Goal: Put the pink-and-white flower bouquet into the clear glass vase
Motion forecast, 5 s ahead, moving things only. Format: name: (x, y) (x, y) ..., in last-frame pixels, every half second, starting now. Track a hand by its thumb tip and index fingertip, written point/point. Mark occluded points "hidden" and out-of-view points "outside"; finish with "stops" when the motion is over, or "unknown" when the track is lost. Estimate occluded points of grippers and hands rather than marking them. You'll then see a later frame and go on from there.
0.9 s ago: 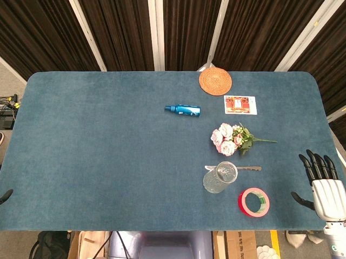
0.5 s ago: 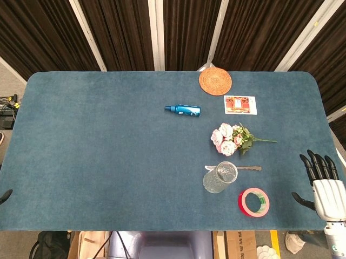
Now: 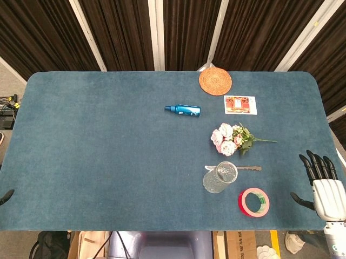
pink-and-white flower bouquet: (236, 139) (236, 139) (236, 139) (236, 139) (236, 139) (236, 139) (236, 140) (237, 135) (249, 112) (257, 100) (245, 110)
left robot hand: (14, 190)/(0, 156) (14, 189)/(0, 156) (17, 188)/(0, 154) (15, 188)/(0, 154) (17, 188)/(0, 154) (18, 188)/(2, 153) (24, 190)/(9, 153) (25, 191)/(12, 154) (23, 191)/(10, 154) (19, 190)/(2, 154) (17, 188)/(0, 153)
right robot hand: (291, 193)/(300, 155) (284, 187)/(291, 147) (270, 166)/(274, 127) (252, 160)/(252, 123) (234, 157)/(232, 123) (230, 152)/(226, 122) (230, 149)/(226, 126) (234, 143)/(232, 119) (247, 121)/(251, 96) (257, 112)/(259, 95) (244, 124)/(246, 104)

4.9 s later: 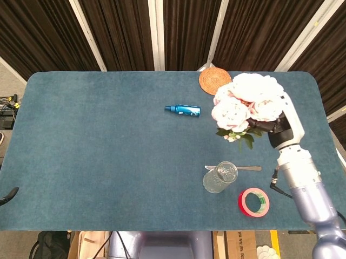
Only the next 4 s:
pink-and-white flower bouquet: (248, 108) (231, 120) (234, 129) (236, 141) (234, 152) (229, 160) (238, 161) stops
right robot hand: (248, 122)/(249, 103) (232, 131)/(234, 112) (235, 138)/(236, 120) (237, 149)/(238, 131) (236, 161)/(235, 142) (224, 162)/(224, 131) (254, 175)/(262, 132) (302, 186)/(318, 137) (300, 197)/(309, 157)

